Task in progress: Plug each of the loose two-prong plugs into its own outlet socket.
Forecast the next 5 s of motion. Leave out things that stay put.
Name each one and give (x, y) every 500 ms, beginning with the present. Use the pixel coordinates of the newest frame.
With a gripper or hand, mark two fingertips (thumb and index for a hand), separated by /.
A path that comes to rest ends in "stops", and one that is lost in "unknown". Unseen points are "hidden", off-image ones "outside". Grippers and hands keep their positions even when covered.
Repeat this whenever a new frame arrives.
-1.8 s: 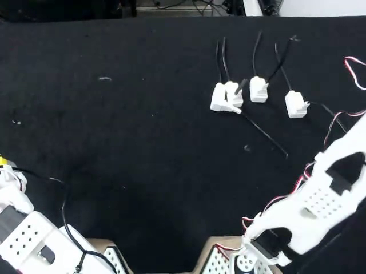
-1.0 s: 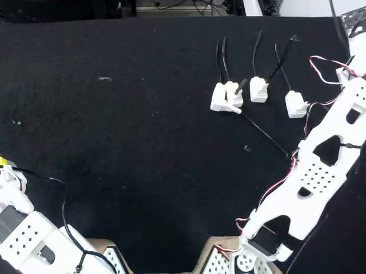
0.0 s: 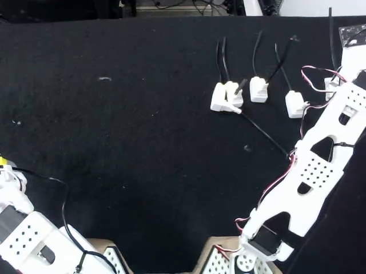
white plug adapter with black cables: (341, 93) (336, 94) (336, 103) stops
left gripper: (1, 156)/(0, 166) (1, 156)/(0, 166) (1, 156)/(0, 166) (8, 151)/(2, 161) (24, 149)/(16, 160) (42, 148)/(32, 160) (54, 147)/(44, 159) (88, 152)/(79, 161) (100, 164)/(92, 168) (101, 178)/(93, 181) (101, 182)/(93, 184)
right gripper: (333, 92)/(351, 95) (328, 93)/(346, 96) (330, 89)/(353, 94) (340, 75)/(363, 82) (323, 79)/(346, 84) (299, 88)/(323, 90) (257, 119)/(277, 119) (224, 155)/(238, 155) (217, 179)/(226, 177) (216, 188)/(224, 185) (216, 189)/(224, 186)
human hand with black wristwatch: outside outside outside outside outside outside outside outside outside (38, 194)/(65, 179) (60, 157)/(87, 149)

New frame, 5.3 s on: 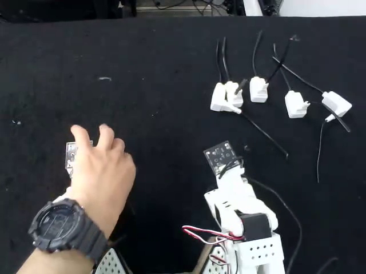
human hand with black wristwatch: (76, 128)/(104, 127) (73, 109)/(107, 113) (87, 117)/(118, 128) (100, 126)/(124, 142) (91, 125)/(115, 138) (91, 132)/(112, 143) (90, 139)/(109, 147) (93, 139)/(112, 146) (96, 138)/(114, 146) outside outside

